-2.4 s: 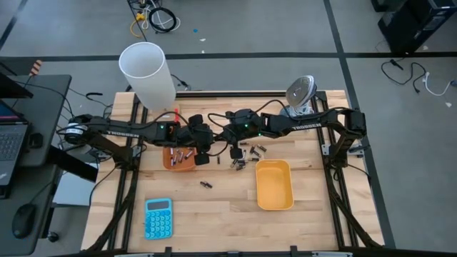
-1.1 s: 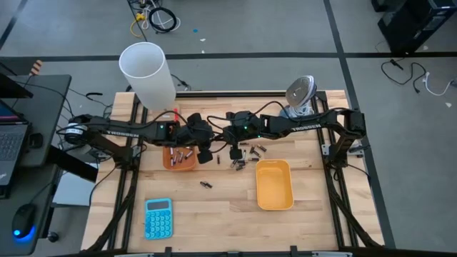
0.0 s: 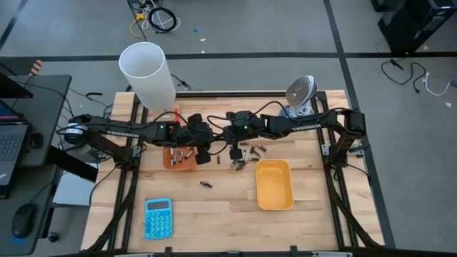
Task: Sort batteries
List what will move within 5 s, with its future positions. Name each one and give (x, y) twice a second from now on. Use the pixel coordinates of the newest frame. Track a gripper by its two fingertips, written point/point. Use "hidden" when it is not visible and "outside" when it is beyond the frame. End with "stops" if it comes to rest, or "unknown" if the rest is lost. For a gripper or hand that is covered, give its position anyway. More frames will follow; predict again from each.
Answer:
robot's left gripper: (213, 137)/(214, 140) (213, 138)/(214, 140) (214, 138)/(214, 139) (210, 139)/(210, 140) (190, 153)/(190, 154) (174, 158)/(174, 159) (171, 159)/(171, 161) (171, 155)/(172, 158) (171, 152)/(173, 155) (182, 151)/(183, 154) (193, 146)/(194, 149)
robot's right gripper: (216, 139)/(216, 139) (216, 139)/(216, 139) (216, 139)/(216, 138) (217, 139)/(217, 135) (220, 137)/(220, 132) (220, 137)/(220, 132) (220, 137)/(220, 132) (220, 137)/(220, 132) (222, 138)/(222, 133) (231, 143)/(231, 139) (230, 146)/(229, 141)

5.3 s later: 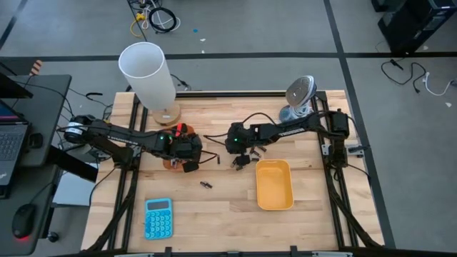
robot's right gripper: (231, 148)/(230, 143) (232, 146)/(231, 142) (231, 146)/(231, 142) (226, 143)/(226, 139) (212, 143)/(213, 139) (221, 143)/(223, 139) (221, 142)/(224, 138) (217, 151)/(219, 145) (219, 148)/(222, 142) (221, 148)/(224, 143) (222, 150)/(222, 150)

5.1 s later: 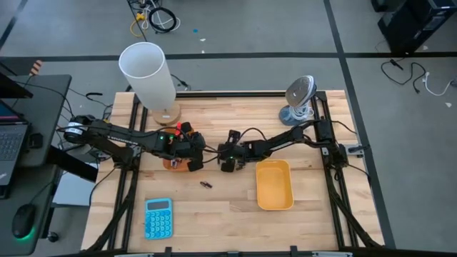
robot's left gripper: (201, 142)/(202, 145) (201, 142)/(201, 145) (201, 142)/(202, 145) (201, 142)/(202, 145) (202, 142)/(203, 145) (202, 143)/(203, 146) (210, 150)/(211, 153) stops

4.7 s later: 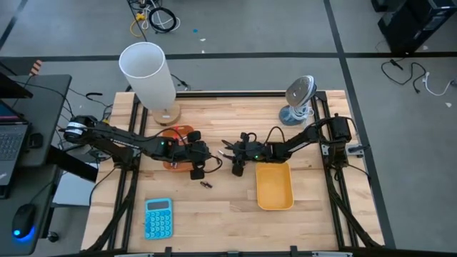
yellow tray: (274, 184) (274, 184) (276, 183) (282, 179) (284, 176) stops

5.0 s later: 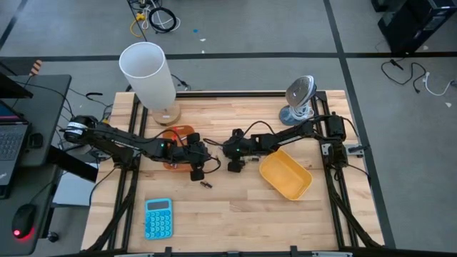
robot's right gripper: (224, 152)/(224, 150) (222, 151)/(223, 145) (219, 152)/(220, 146) (219, 153)/(221, 147) (222, 155)/(223, 150) (224, 153)/(224, 153) (224, 151)/(224, 150) (219, 153)/(219, 152) (218, 154)/(218, 154) stops

